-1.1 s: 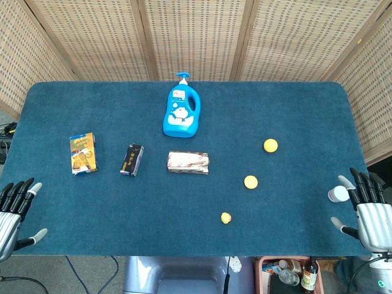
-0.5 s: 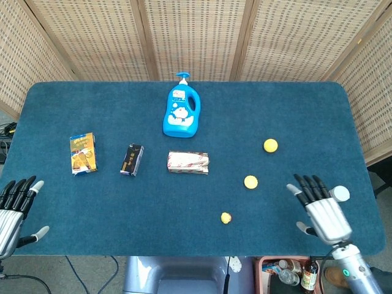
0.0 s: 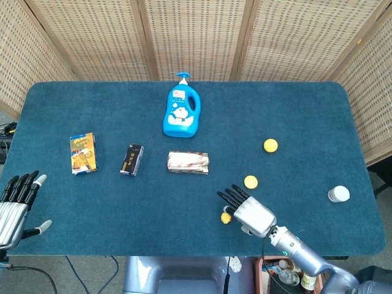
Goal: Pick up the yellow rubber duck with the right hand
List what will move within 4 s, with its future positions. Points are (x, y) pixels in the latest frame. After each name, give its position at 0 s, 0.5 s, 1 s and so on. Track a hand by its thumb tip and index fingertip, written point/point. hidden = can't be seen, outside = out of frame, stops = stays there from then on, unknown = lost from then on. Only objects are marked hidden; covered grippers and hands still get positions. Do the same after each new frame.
yellow rubber duck: (226, 217) hidden hidden (227, 217) (226, 213) (242, 187) (254, 177) (251, 181) (250, 182)
right robot hand: (242, 228)/(225, 210) (224, 225)/(210, 213) (226, 223)/(213, 213) (230, 221)/(218, 211) (230, 217)/(218, 207) (244, 192)/(236, 181) (257, 183)/(249, 171) (253, 187)/(245, 175) (253, 187)/(244, 176)

